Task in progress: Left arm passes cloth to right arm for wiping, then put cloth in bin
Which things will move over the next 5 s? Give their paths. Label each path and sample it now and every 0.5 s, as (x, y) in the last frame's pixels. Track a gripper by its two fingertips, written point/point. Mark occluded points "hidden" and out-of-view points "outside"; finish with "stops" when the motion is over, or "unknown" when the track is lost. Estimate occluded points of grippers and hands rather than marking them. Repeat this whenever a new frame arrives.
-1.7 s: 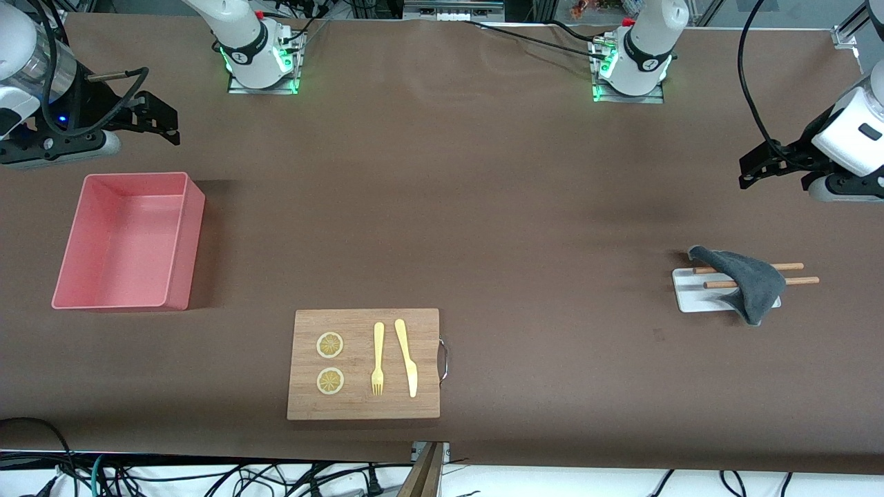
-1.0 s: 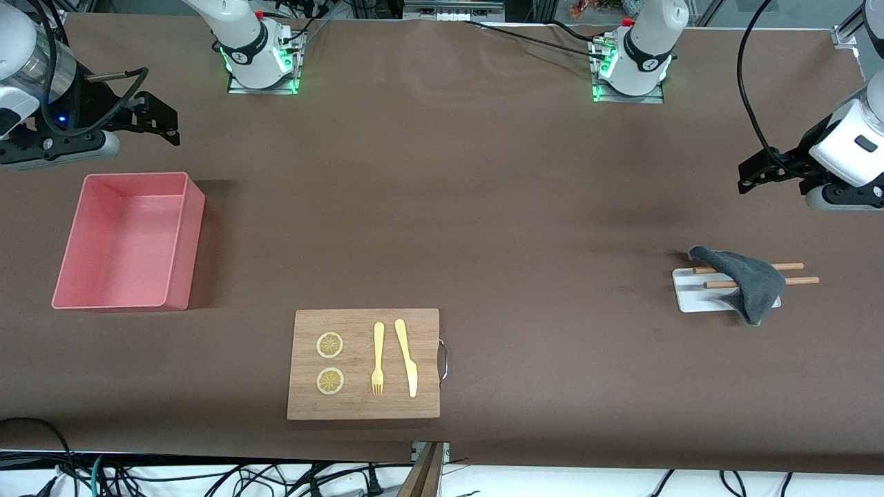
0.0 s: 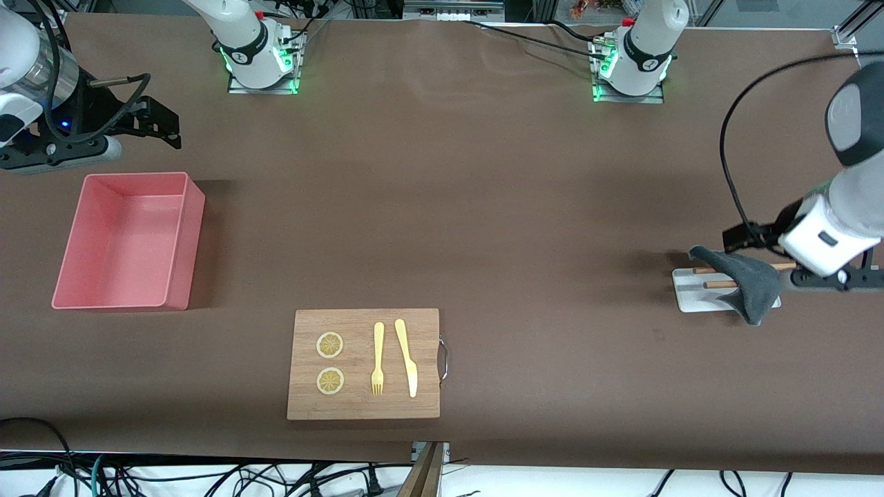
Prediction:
dark grey cloth: (743, 282) (743, 282) (743, 282) (743, 282) (744, 282) (746, 282) (743, 284) (682, 252) (586, 221) (517, 211) (473, 202)
robot's left gripper: (728, 250)/(783, 250) (733, 311)/(786, 310) (737, 323)/(786, 323) (731, 317)/(777, 317) (740, 317)/(768, 317) (754, 317)/(755, 317) (769, 313)/(770, 313) (715, 251)/(717, 251) (592, 213)/(594, 214) (484, 215)/(485, 216) (433, 194)/(434, 195)
robot's right gripper: (120, 153)/(176, 144) (123, 155)/(179, 147) (126, 158)/(181, 150) (126, 160)/(182, 151) (126, 160)/(182, 151) (126, 160)/(182, 151) (126, 160)/(181, 151) (126, 159)/(182, 151) (132, 162)/(187, 148) (213, 179)/(248, 147) (292, 209)/(313, 167)

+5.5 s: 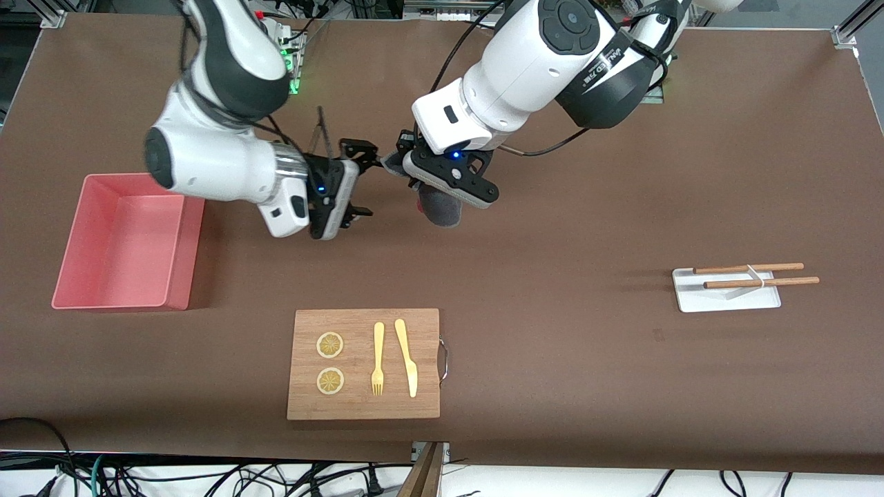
dark grey cloth: (430, 192) (429, 191) (428, 190) (427, 189) (426, 189) (425, 189) (423, 188) (390, 210) (351, 218) (316, 227) (281, 254)
robot's left gripper: (413, 182)/(414, 182) (412, 182)/(413, 183) (410, 180)/(411, 181) (406, 177)/(408, 177) (406, 177)/(407, 178) (405, 178)/(406, 179) (405, 178)/(406, 179) (391, 174)/(423, 182) (387, 172)/(437, 184) (464, 202)/(515, 205) (545, 218)/(594, 215)
robot's right gripper: (371, 211)/(389, 168) (390, 202)/(407, 160) (409, 189)/(428, 147) (419, 193)/(437, 156) (432, 181)/(434, 177) (427, 179)/(427, 178) (398, 180)/(398, 179) (392, 180)/(393, 179) (352, 190)/(352, 189) (296, 197)/(297, 197) (246, 226)/(246, 225)

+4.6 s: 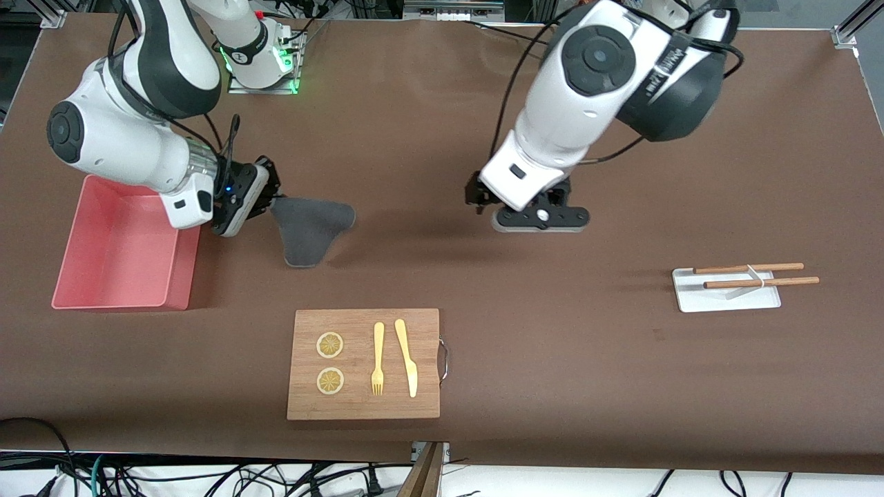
dark grey cloth: (312, 229) (276, 258) (298, 260) (320, 262) (372, 254) (402, 242) (369, 249) (327, 259) (292, 263) (247, 259) (190, 244)
robot's left gripper: (476, 206)/(527, 207) (551, 217)/(601, 215) (588, 195)/(640, 198) (720, 171)/(775, 173) (713, 166)/(769, 168) (704, 164)/(759, 168) (724, 168)/(780, 180) (727, 168)/(783, 180) (727, 168)/(783, 180) (727, 168)/(783, 180) (732, 174)/(789, 186)
robot's right gripper: (287, 200)/(287, 200) (242, 231)/(243, 230) (243, 261)/(244, 261) (315, 264)/(316, 263) (384, 249)/(385, 249) (416, 247)/(416, 247) (363, 266)/(364, 266) (275, 272)/(276, 271) (224, 253)/(224, 252) (210, 232)/(210, 231) (167, 184)/(168, 184)

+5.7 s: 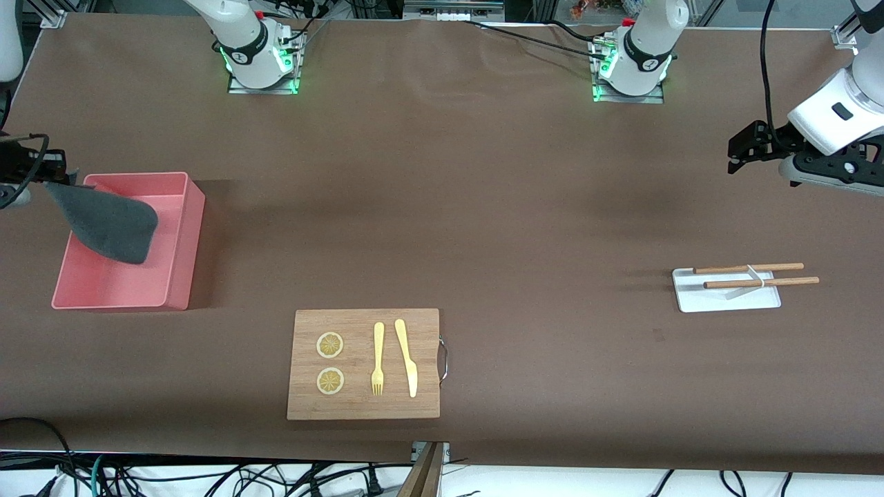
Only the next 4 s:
dark grey cloth: (108, 222) (130, 236) (121, 235) (116, 232) (139, 250) stops
robot's right gripper: (64, 180)/(65, 180) (83, 201)/(84, 201) (67, 195)/(68, 195) (61, 197)/(62, 197) (67, 218)/(88, 213) (49, 190)/(102, 182) (53, 145)/(108, 140) (67, 142)/(124, 138) (65, 153)/(122, 148)

